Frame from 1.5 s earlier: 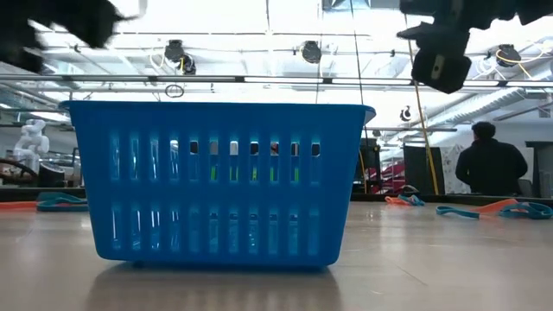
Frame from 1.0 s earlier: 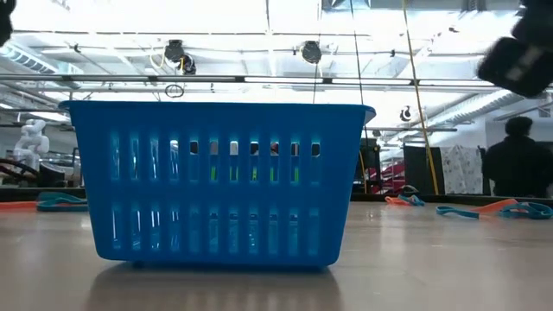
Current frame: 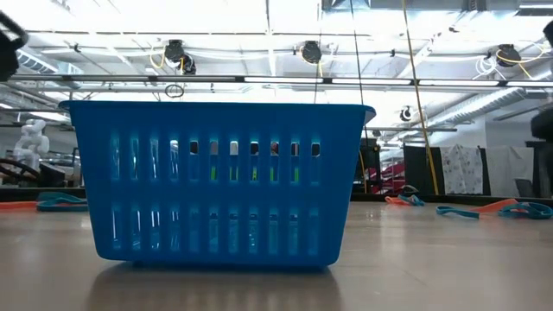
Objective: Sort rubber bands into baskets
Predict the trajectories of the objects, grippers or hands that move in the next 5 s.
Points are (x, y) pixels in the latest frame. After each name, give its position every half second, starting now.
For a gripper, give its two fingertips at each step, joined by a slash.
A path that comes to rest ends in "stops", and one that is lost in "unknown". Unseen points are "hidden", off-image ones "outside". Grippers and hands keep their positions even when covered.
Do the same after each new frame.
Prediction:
robot's left gripper: outside outside (214, 42)/(216, 3) (229, 65)/(234, 33) (255, 42)/(263, 9) (258, 39)/(268, 4) (248, 4)/outside outside outside outside outside
robot's right gripper: outside outside outside outside outside outside (532, 147)/(532, 147) outside outside outside outside

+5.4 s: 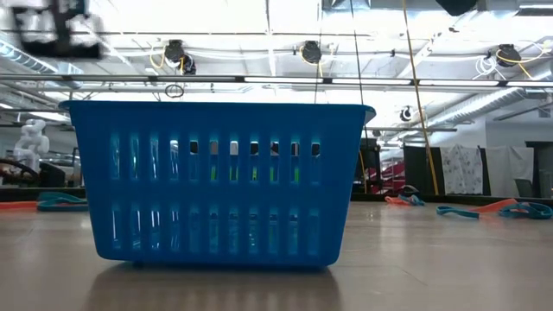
green rubber band: (63, 198) (63, 198) (63, 198) (63, 198) (63, 198) (66, 199) (71, 197) (78, 193) hidden hidden hidden
robot's left gripper: outside outside outside outside (81, 161)/(80, 164) (82, 192)/(80, 198) (75, 202)/(74, 208) (75, 207)/(75, 208) (101, 173)/(101, 173) (111, 174)/(112, 174) (99, 201)/(104, 204)
robot's right gripper: outside outside/(358, 11) outside/(360, 25) outside/(366, 23) outside/(370, 20) outside/(372, 20) outside/(375, 20) outside/(376, 23) outside/(376, 23) outside/(376, 22) outside/(384, 23)

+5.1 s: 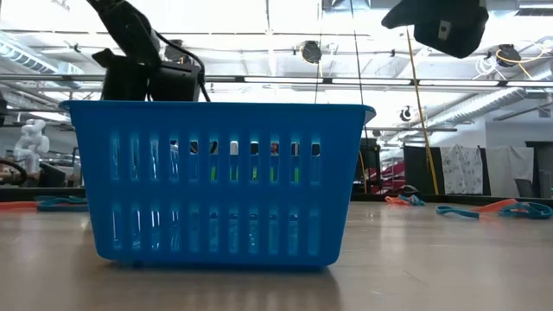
blue rubber band: (527, 210) (527, 210) (527, 210) (527, 210) (527, 210) (527, 210) (528, 211) (530, 212) (532, 213) (532, 212) (493, 147)
teal rubber band: (524, 213) (524, 213) (524, 213) (524, 213) (524, 213) (524, 213) (525, 213) (527, 214) (529, 214) (529, 214) (486, 162)
knotted orange rubber band: (493, 207) (493, 207) (493, 207) (493, 207) (493, 207) (493, 207) (494, 208) (495, 208) (497, 208) (497, 207) (472, 180)
wide orange rubber band: (504, 206) (504, 206) (504, 206) (504, 206) (504, 206) (504, 206) (505, 207) (506, 207) (507, 207) (507, 206) (494, 176)
robot's left gripper: (99, 203)/(104, 206) (100, 207)/(100, 207) (86, 106)/(86, 106) outside outside outside outside outside outside (36, 73)/(22, 49) (119, 44)/(110, 16)
robot's right gripper: outside/(386, 26) outside/(385, 26) outside/(385, 24) (368, 8)/(369, 37) (452, 136)/(455, 139) outside outside (546, 197)/(543, 190) (551, 219)/(550, 212) outside (500, 140)/(500, 140)

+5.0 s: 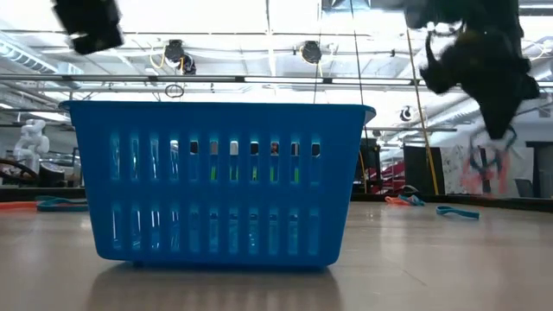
blue rubber band: (493, 147) (491, 154) (500, 173) (519, 190) (441, 94) (386, 33) (385, 23) (384, 23) (383, 26) (382, 29) (341, 38)
teal rubber band: (486, 162) (488, 181) (501, 200) (525, 215) stops
knotted orange rubber band: (472, 180) (452, 198) (441, 208) stops
wide orange rubber band: (494, 176) (492, 178) (500, 193) (519, 219) stops
robot's left gripper: (119, 44)/(110, 16) outside (198, 34)/outside (196, 31)/outside outside (340, 22)/outside (344, 33)/(350, 1) (373, 22)/outside (375, 28)/outside (376, 20)/(377, 18) (365, 26)/(366, 24)
robot's right gripper: (500, 140)/(500, 140) (465, 126)/(465, 126) (526, 176)/(526, 176) (529, 201)/(529, 201) (448, 120)/(448, 120) (381, 52)/(381, 52) (380, 53)/(380, 53) (379, 54)/(379, 54) (379, 53)/(379, 53) (379, 53)/(379, 53) (383, 40)/(389, 63)

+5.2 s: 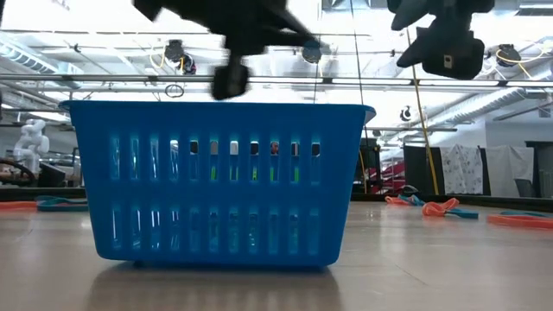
blue rubber band: (314, 44) (36, 36) hidden hidden hidden hidden hidden hidden hidden hidden hidden
blue rubber band: (413, 200) (413, 200) (413, 200) (413, 200) (414, 200) (414, 196) (414, 177) (419, 177) (428, 197) (426, 185) (424, 173)
orange rubber band: (398, 200) (398, 200) (398, 200) (398, 200) (399, 200) (399, 196) (401, 178) (408, 177) (410, 202) stops
robot's left gripper: (311, 40)/(311, 39) (50, 44)/(50, 42) outside outside outside outside outside outside outside outside (58, 107)/(55, 76)
robot's right gripper: (395, 34)/(400, 66) (363, 75)/(373, 95) (394, 144)/(407, 148) (418, 164)/(430, 164) (412, 197)/(425, 197) (421, 205)/(423, 205) (411, 164)/(411, 164) (423, 169)/(425, 169) (426, 191)/(435, 191) (433, 205)/(438, 205) (419, 170)/(420, 170)

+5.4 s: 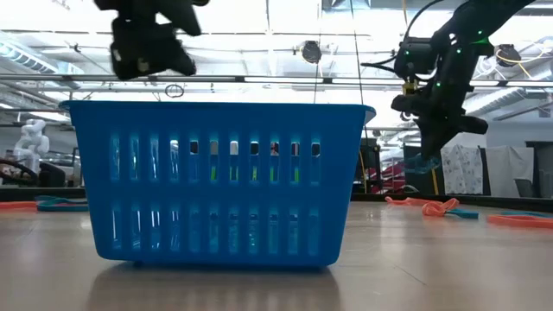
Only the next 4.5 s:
blue rubber band: (422, 163) (451, 206) (455, 206) (455, 206) (455, 206) (456, 206) (457, 206) (377, 81) (379, 15) (359, 2)
robot's left gripper: (192, 72)/(196, 33) (209, 64)/(211, 23) (203, 66)/(204, 25) (261, 29)/outside (298, 6)/outside (297, 6)/outside (300, 4)/outside outside outside outside
robot's right gripper: (426, 161)/(426, 161) (448, 187)/(456, 187) (457, 210)/(465, 211) (407, 139)/(407, 139) (464, 171)/(467, 171) (454, 206)/(472, 206) (459, 204)/(459, 205) (388, 73)/(388, 73) outside outside

